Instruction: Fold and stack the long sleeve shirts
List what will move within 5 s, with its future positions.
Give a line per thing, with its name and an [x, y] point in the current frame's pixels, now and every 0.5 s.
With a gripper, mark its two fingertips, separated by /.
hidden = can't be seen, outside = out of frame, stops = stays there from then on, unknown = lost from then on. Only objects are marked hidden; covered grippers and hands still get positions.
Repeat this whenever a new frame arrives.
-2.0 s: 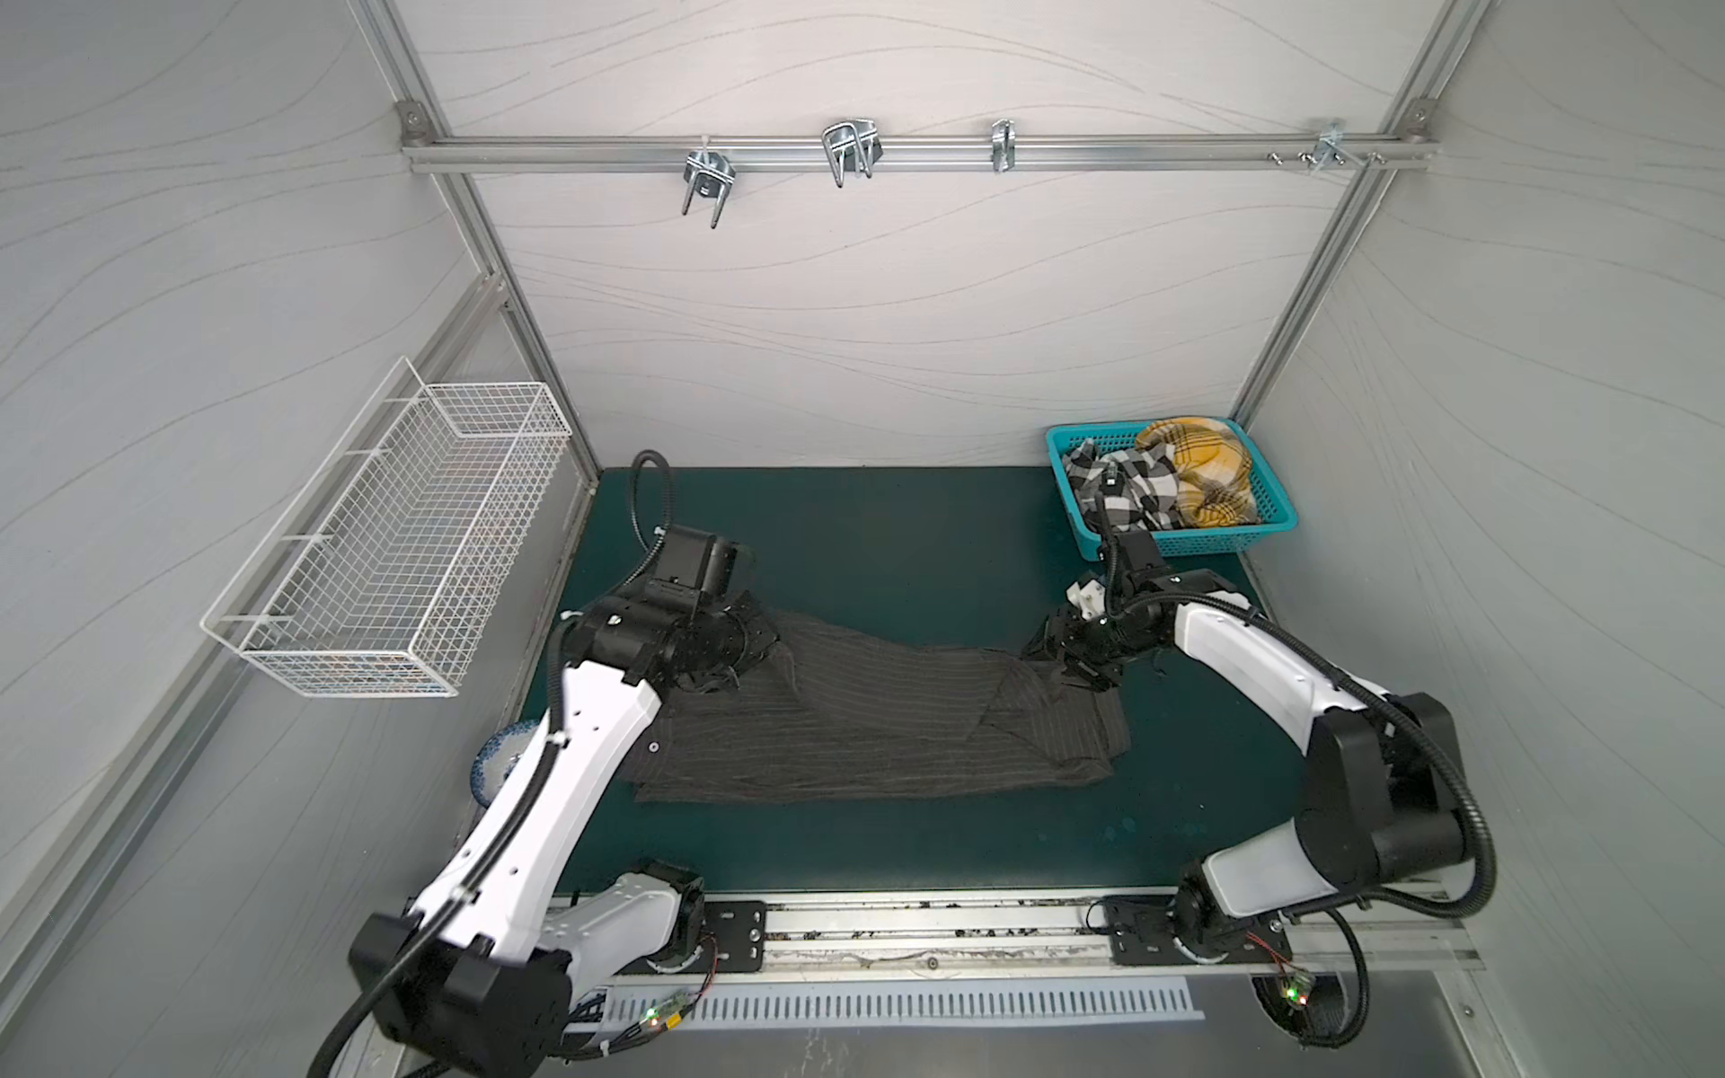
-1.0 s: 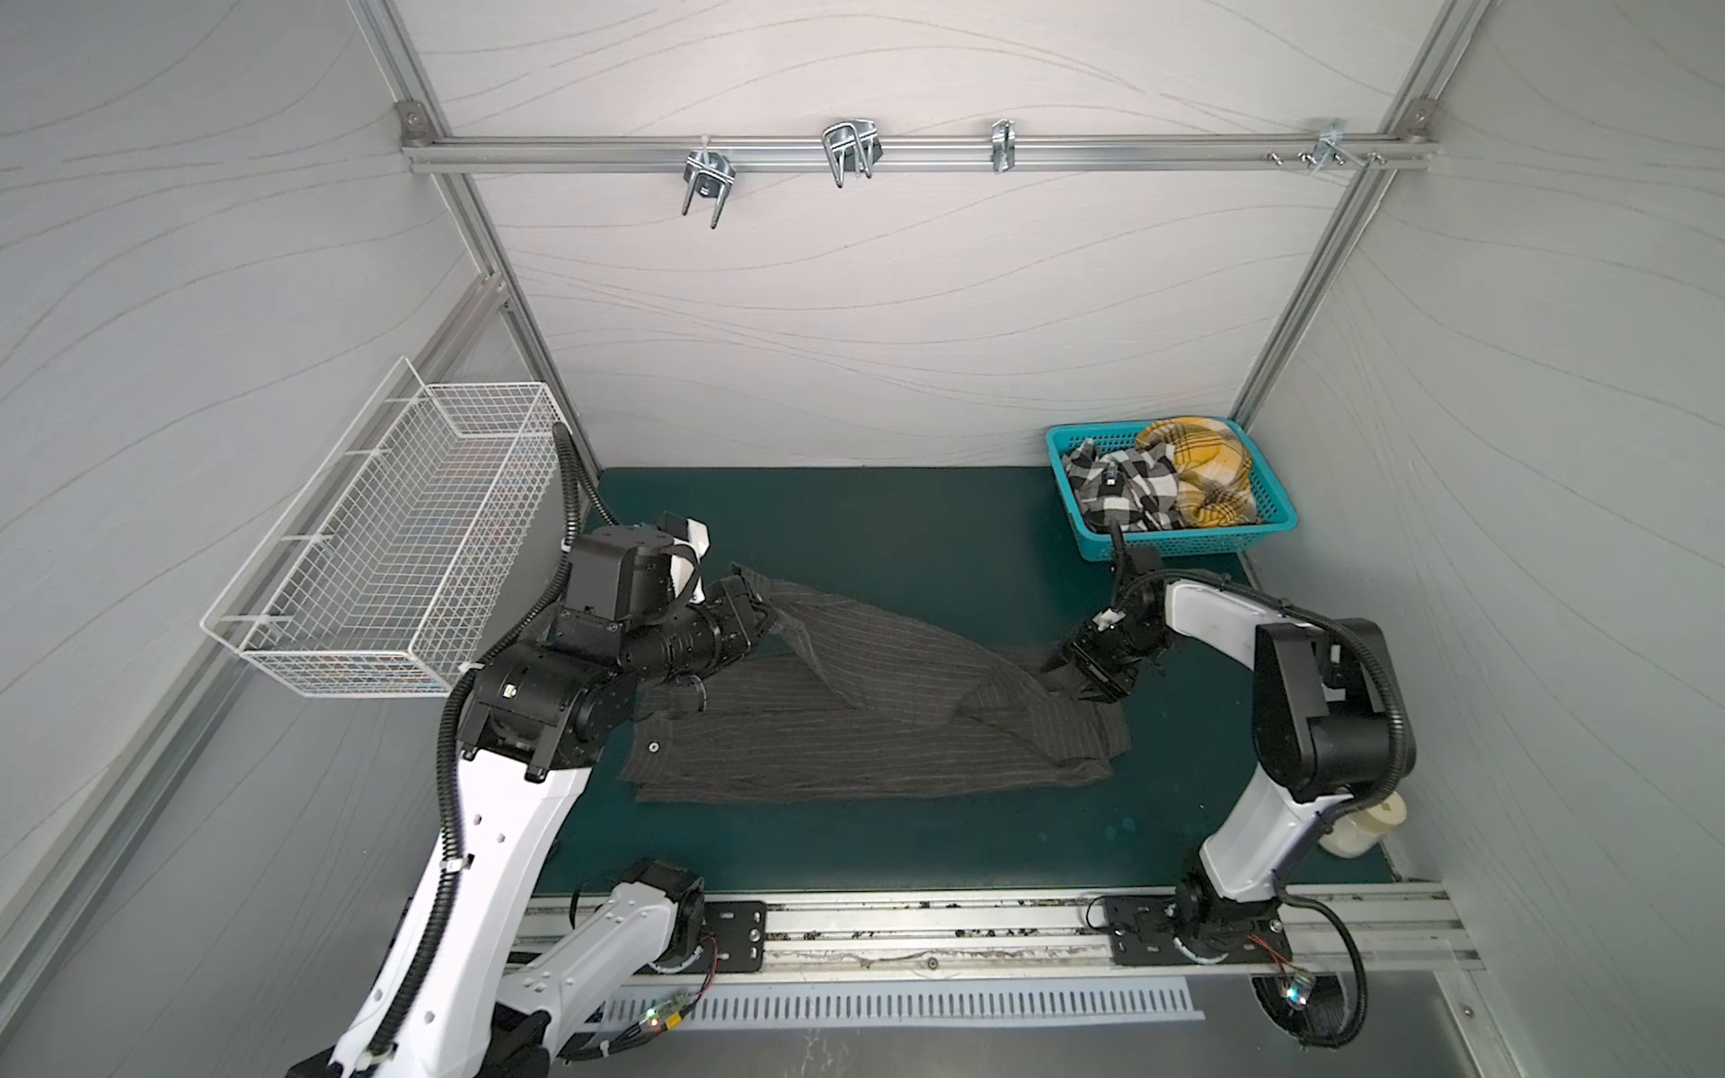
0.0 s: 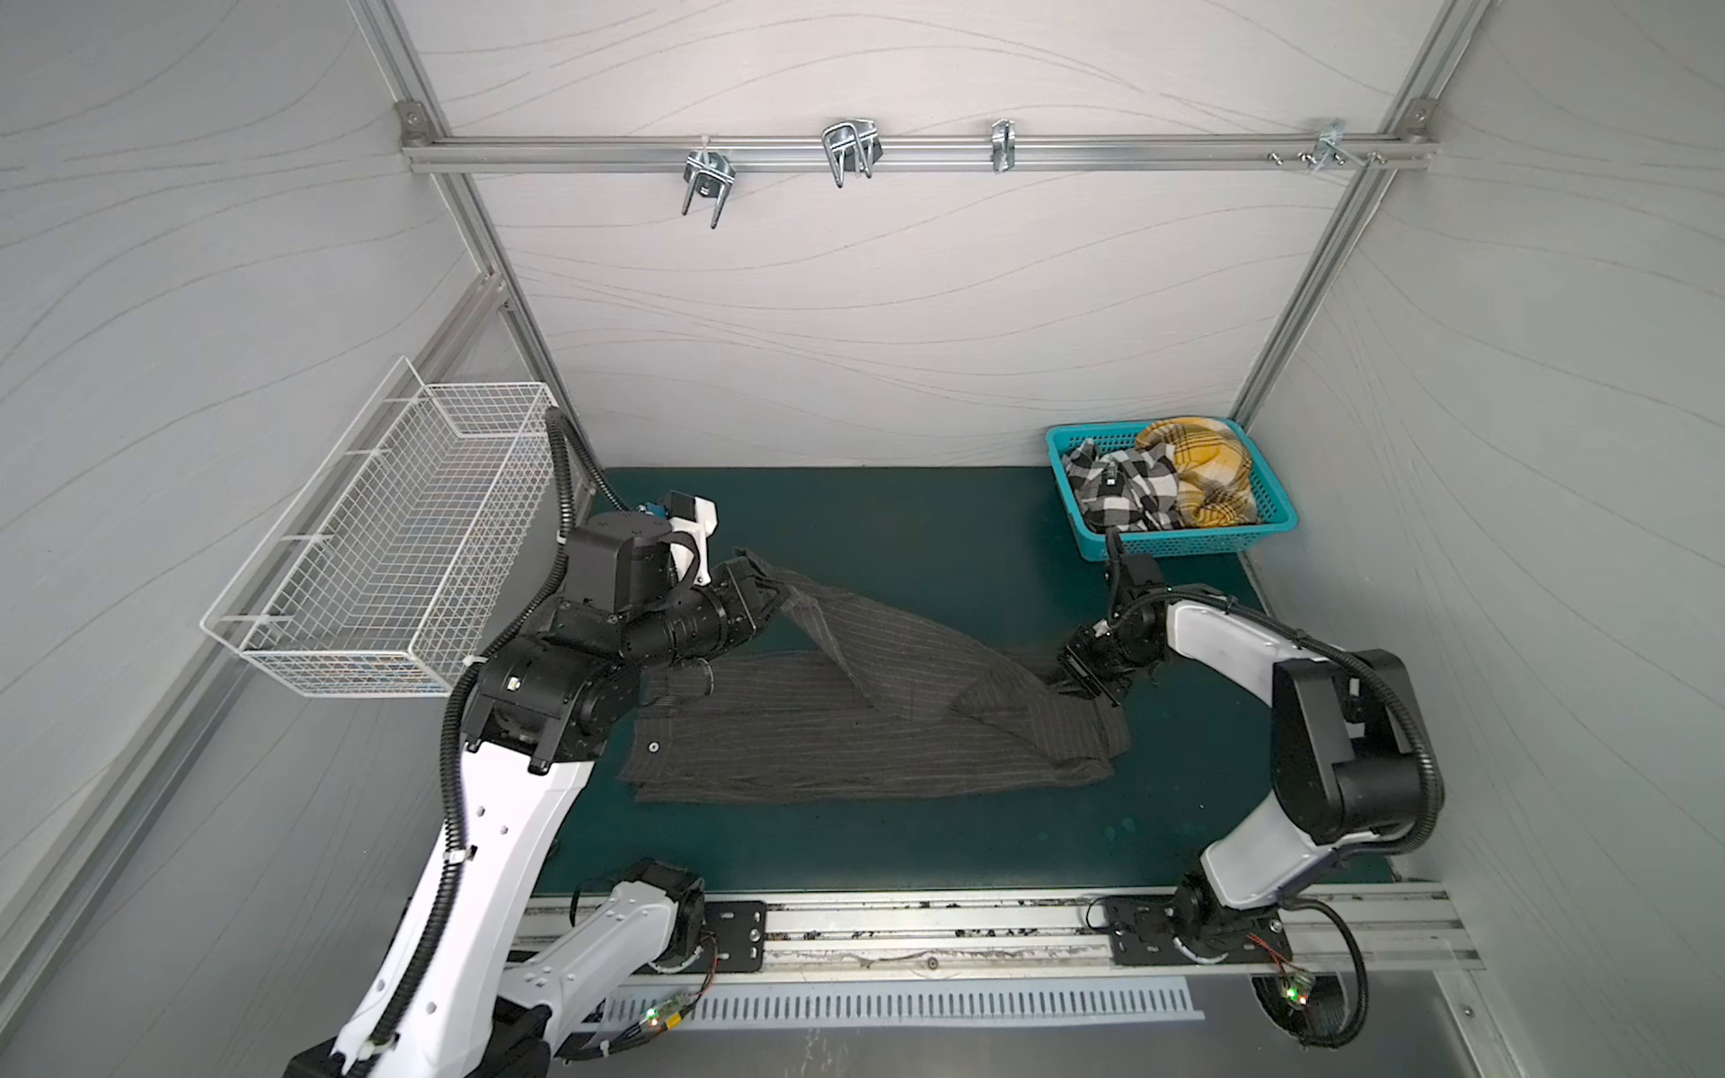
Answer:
dark gray pinstriped shirt: [871, 690] [876, 699] [879, 706] [879, 711] [879, 712] [887, 717] [916, 728] [910, 714] stops
left gripper: [776, 588]/[782, 596] [747, 624]/[753, 632] [758, 639]/[764, 648] [771, 649]/[776, 657] [770, 649]/[775, 657] [759, 663]/[763, 672] [757, 695]/[752, 706] [736, 676]/[722, 691] [733, 691]/[696, 719] [733, 703]/[685, 736] [747, 663]/[695, 706]
right gripper: [1054, 676]/[1073, 693] [1077, 664]/[1091, 678] [1067, 671]/[1089, 694] [1058, 670]/[1090, 719] [1043, 669]/[1071, 706] [1055, 689]/[1070, 702] [1067, 703]/[1081, 717] [1055, 674]/[1067, 686] [1040, 657]/[1060, 675] [1005, 639]/[1067, 687] [1046, 747]/[1070, 763]

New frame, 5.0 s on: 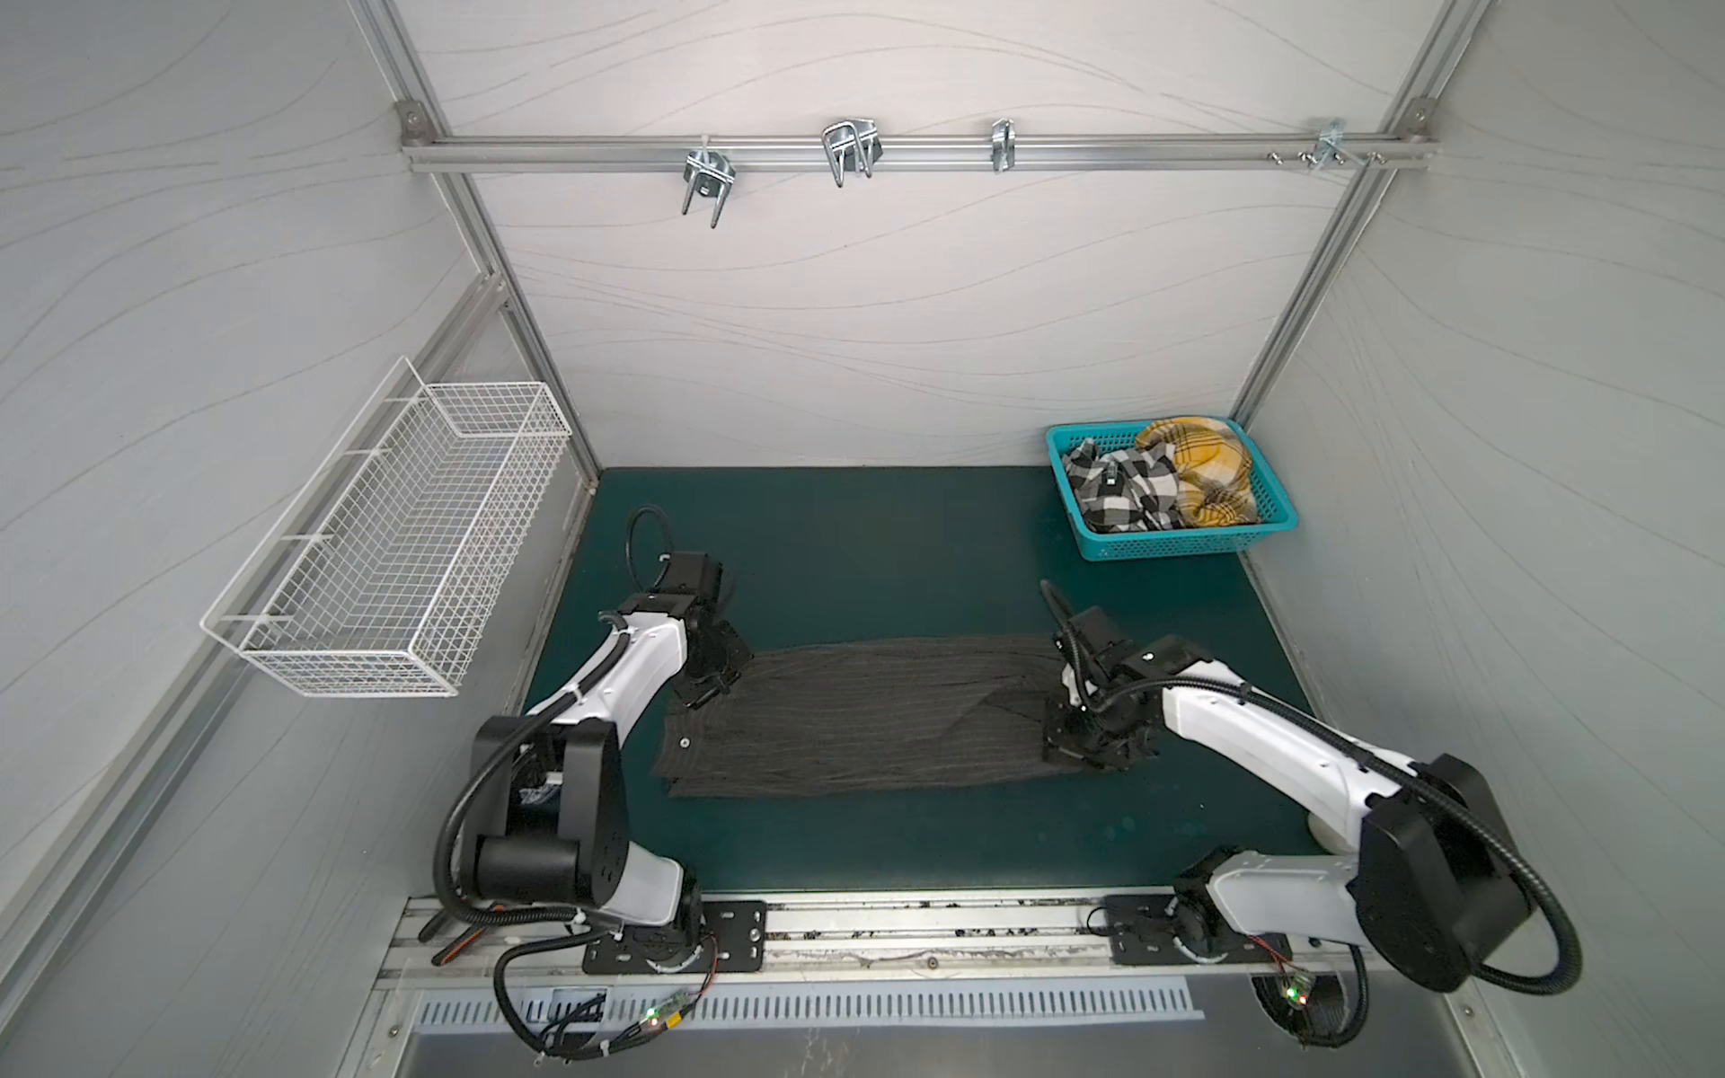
dark gray pinstriped shirt: [903, 714] [889, 703] [838, 658] [861, 648] [883, 638] [893, 633] [890, 634] [895, 639] [894, 642] [915, 657] [919, 660]
left gripper: [747, 663]/[695, 706] [744, 663]/[701, 701] [792, 717]/[752, 749] [818, 707]/[777, 738] [844, 698]/[803, 726] [845, 703]/[806, 731] [820, 728]/[785, 757] [837, 762]/[793, 787] [856, 684]/[808, 713] [879, 759]/[831, 772] [878, 738]/[811, 762]
right gripper: [1046, 747]/[1070, 763] [1013, 725]/[1027, 738] [995, 609]/[1054, 631] [984, 608]/[1036, 625] [973, 607]/[1018, 620] [962, 637]/[1007, 649] [951, 699]/[1004, 713] [950, 715]/[988, 725] [968, 686]/[1017, 691] [1006, 705]/[1063, 713] [957, 757]/[1016, 759]

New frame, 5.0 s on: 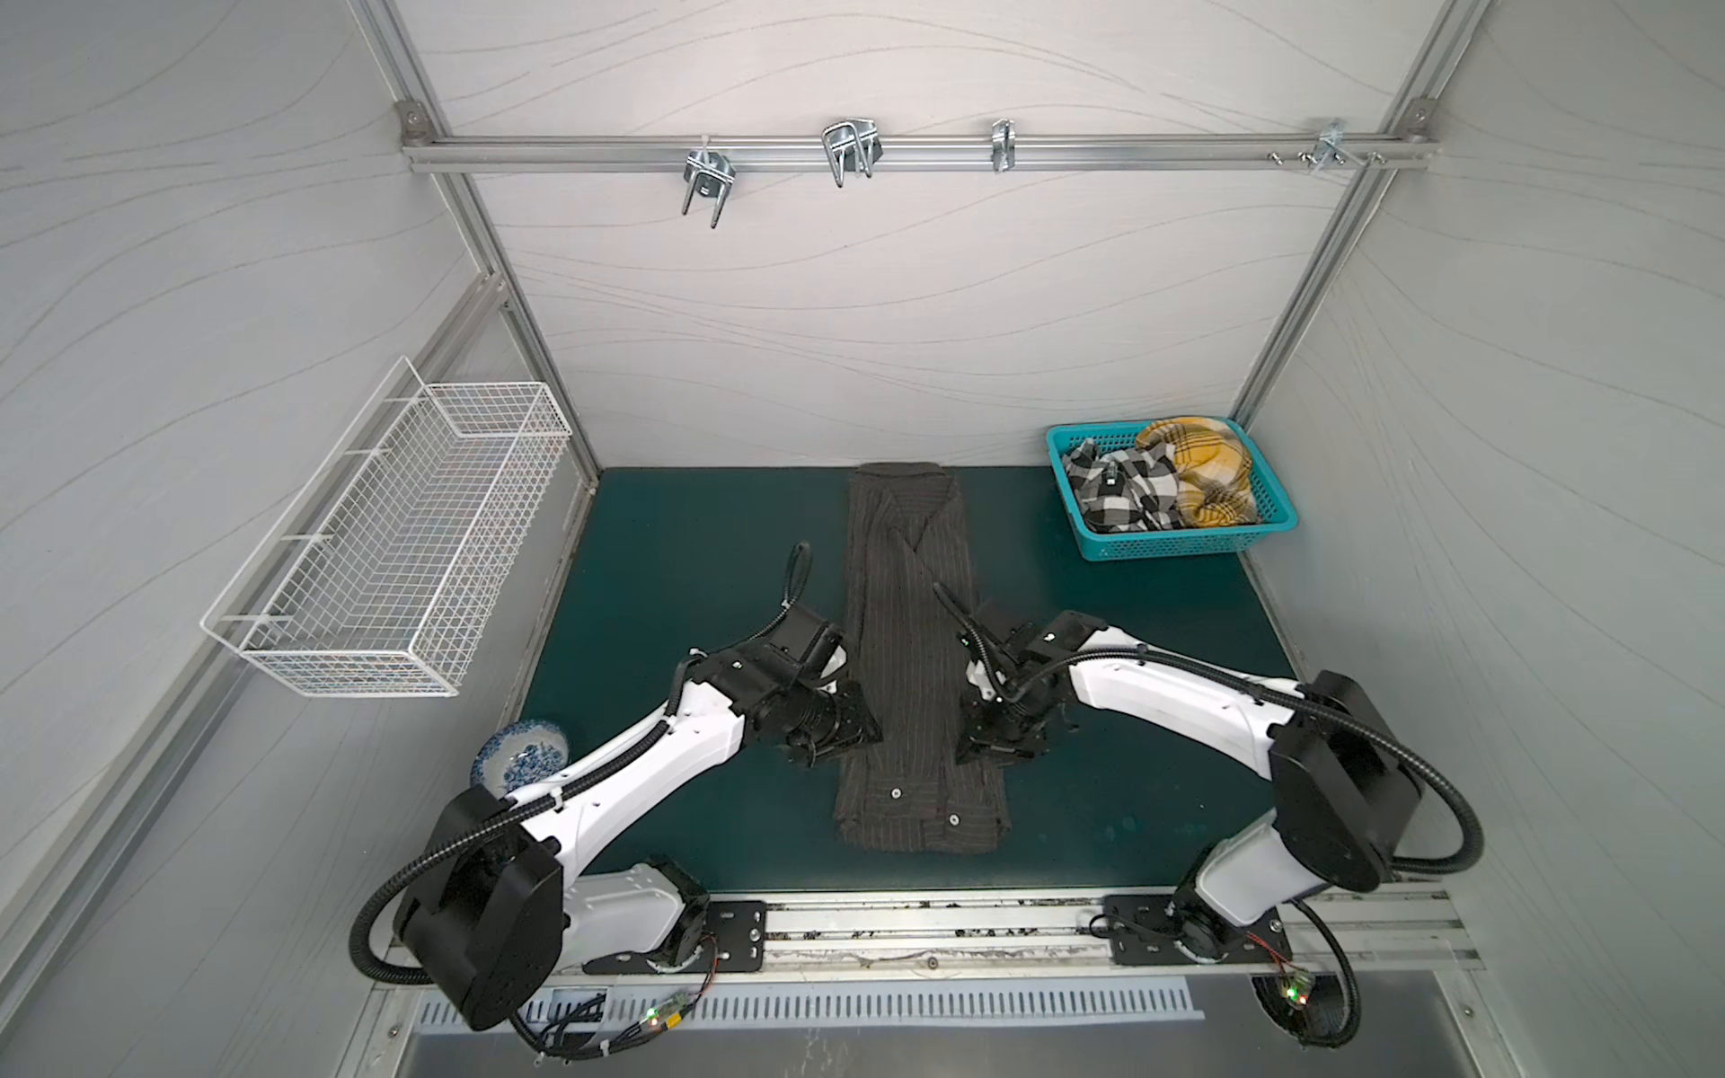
left gripper: [879, 736]/[811, 760] [871, 771]/[811, 792] [876, 776]/[814, 792] [880, 774]/[818, 788] [885, 782]/[825, 792] [886, 785]/[826, 793] [882, 802]/[820, 810] [879, 781]/[817, 796] [874, 769]/[812, 775] [887, 795]/[827, 792] [833, 760]/[771, 795]
right gripper: [960, 755]/[1019, 757] [922, 790]/[981, 790] [924, 798]/[981, 795] [927, 798]/[981, 793] [928, 798]/[982, 792] [933, 800]/[988, 794] [935, 810]/[994, 805] [935, 796]/[1002, 793] [991, 757]/[1058, 762] [992, 782]/[1057, 784] [992, 749]/[1059, 773]

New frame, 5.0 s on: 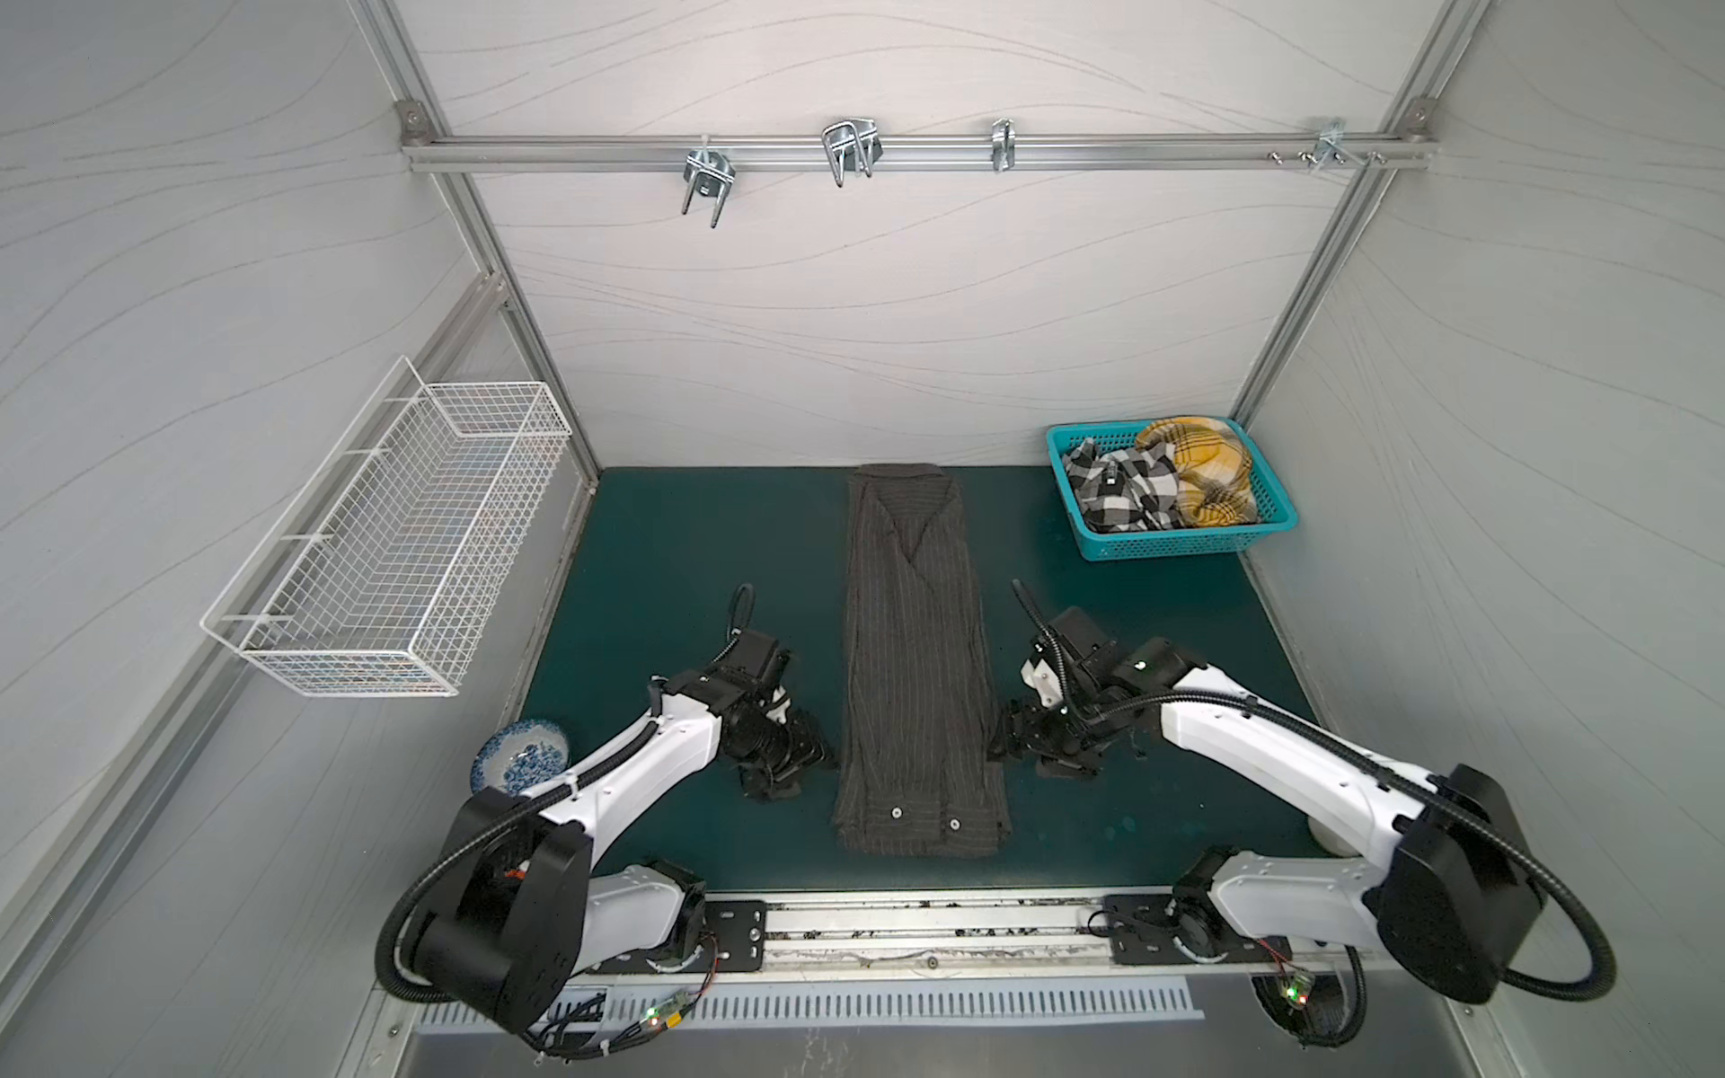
dark gray pinstriped shirt: [919, 663] [919, 663] [919, 663] [919, 663] [918, 669] [916, 676] [911, 625] [914, 561] [916, 606] [918, 651] [919, 688]
left gripper: [833, 760]/[771, 795] [846, 787]/[790, 817] [855, 801]/[812, 819] [857, 812]/[832, 819] [854, 817]/[838, 823] [849, 822]/[841, 827] [868, 722]/[862, 730] [852, 531]/[846, 539] [859, 617]/[837, 624] [867, 702]/[827, 708] [875, 752]/[822, 758]
right gripper: [992, 749]/[1059, 773] [987, 798]/[1046, 817] [982, 807]/[1027, 821] [983, 815]/[1013, 824] [987, 818]/[1007, 825] [992, 819]/[1003, 825] [981, 701]/[992, 709] [962, 496]/[978, 517] [963, 589]/[992, 602] [964, 683]/[1005, 687] [964, 739]/[1015, 738]

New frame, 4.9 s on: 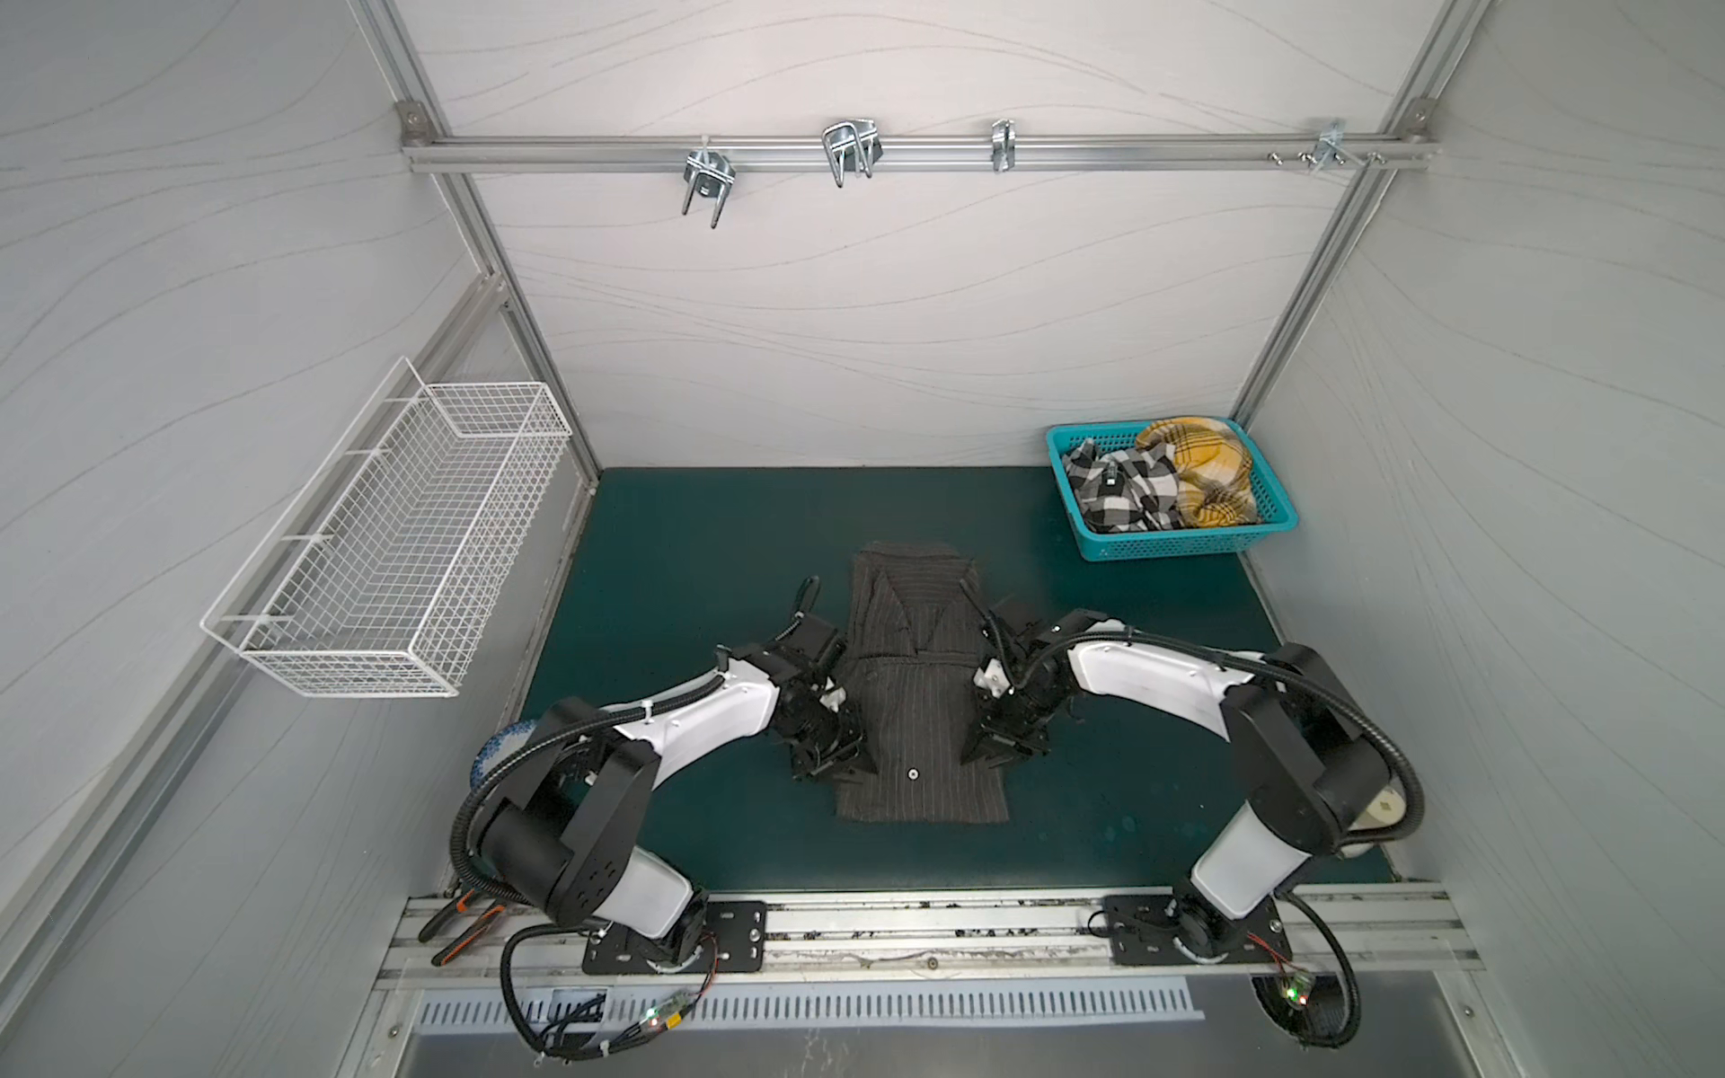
left gripper: [873, 771]/[819, 776] [884, 676]/[833, 685] [879, 641]/[827, 663] [868, 693]/[822, 707] [860, 684]/[812, 705] [856, 665]/[810, 686] [862, 660]/[817, 679] [866, 641]/[819, 666] [878, 656]/[831, 672] [889, 668]/[844, 676] [852, 649]/[817, 682]
right gripper: [965, 757]/[1016, 755] [962, 666]/[1008, 671] [973, 641]/[1019, 649] [977, 695]/[1024, 697] [974, 710]/[1027, 712] [976, 709]/[1030, 715] [984, 714]/[1035, 720] [982, 701]/[1033, 708] [988, 689]/[1034, 694] [992, 676]/[1035, 679] [1016, 695]/[1075, 714]

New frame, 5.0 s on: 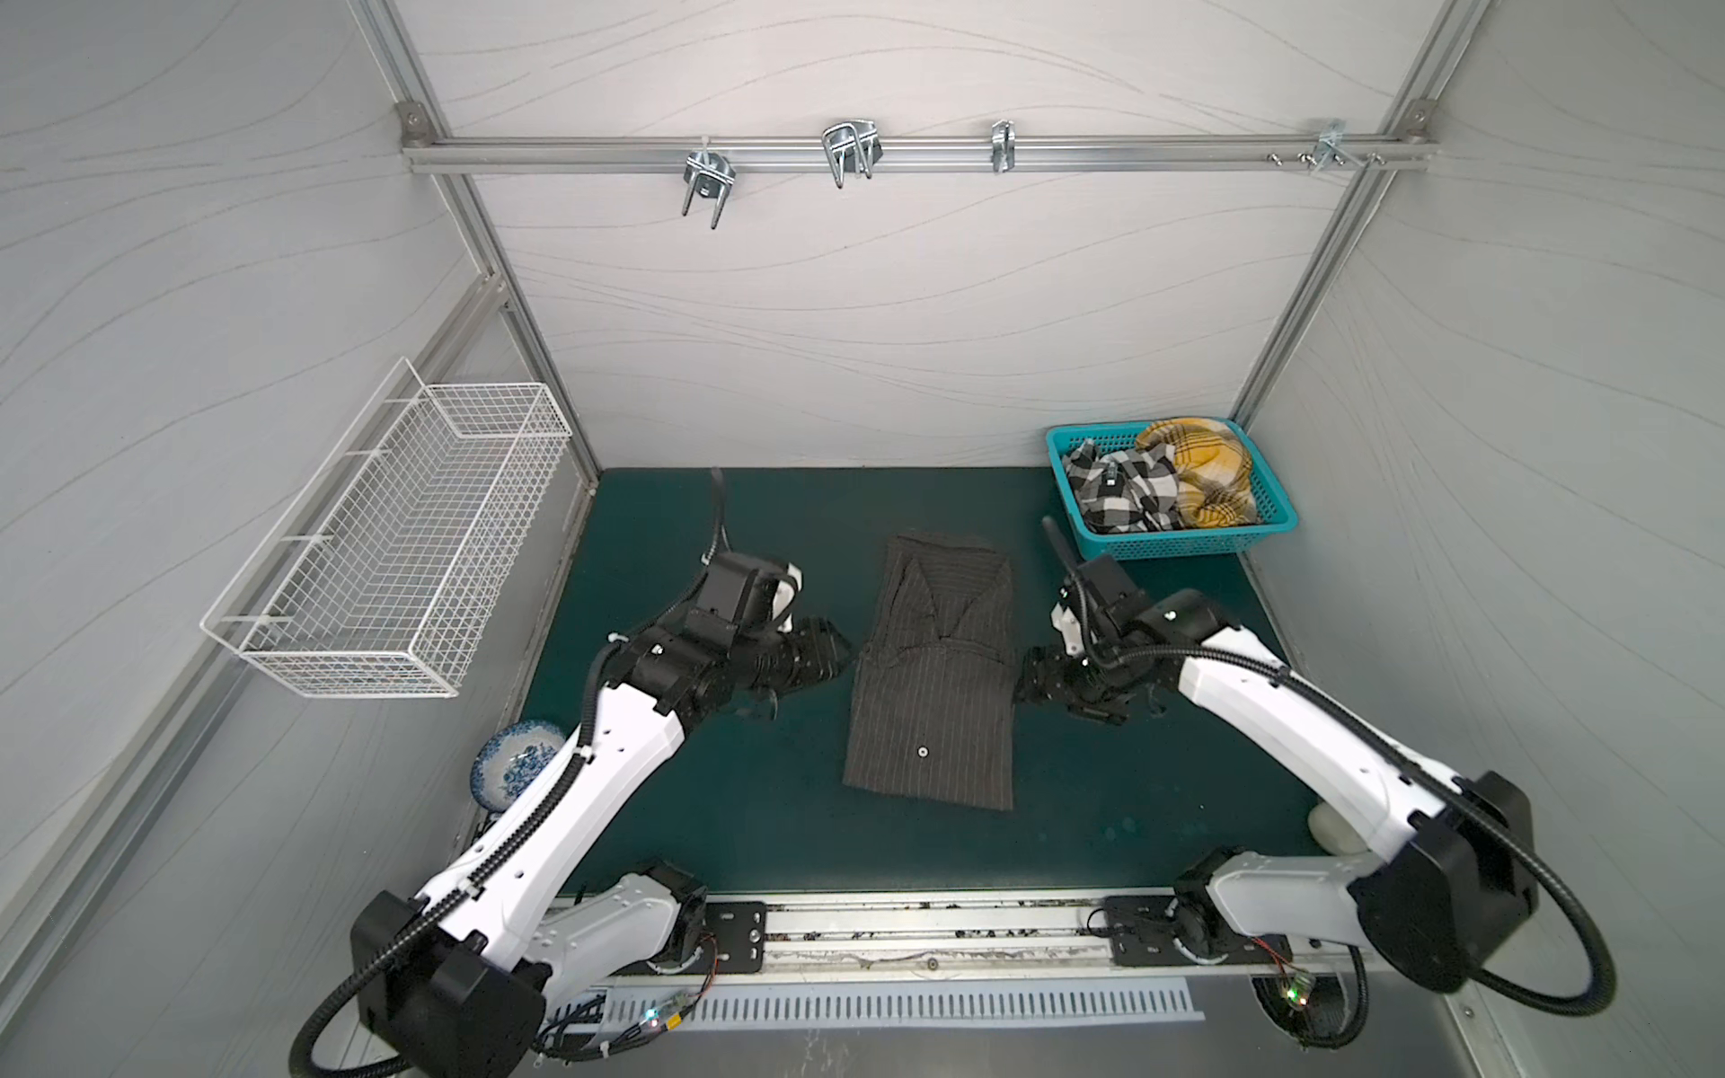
left gripper: [852, 649]/[817, 682] [833, 755]/[776, 790] [859, 762]/[803, 791] [855, 745]/[802, 771] [861, 719]/[814, 738] [869, 720]/[814, 747] [859, 760]/[799, 800] [865, 772]/[815, 801] [866, 775]/[820, 802] [867, 770]/[823, 797] [866, 764]/[829, 787]
right gripper: [1016, 695]/[1075, 714] [1019, 757]/[1075, 787] [999, 779]/[1054, 799] [995, 782]/[1043, 795] [995, 780]/[1043, 795] [998, 775]/[1046, 793] [1005, 783]/[1051, 799] stops

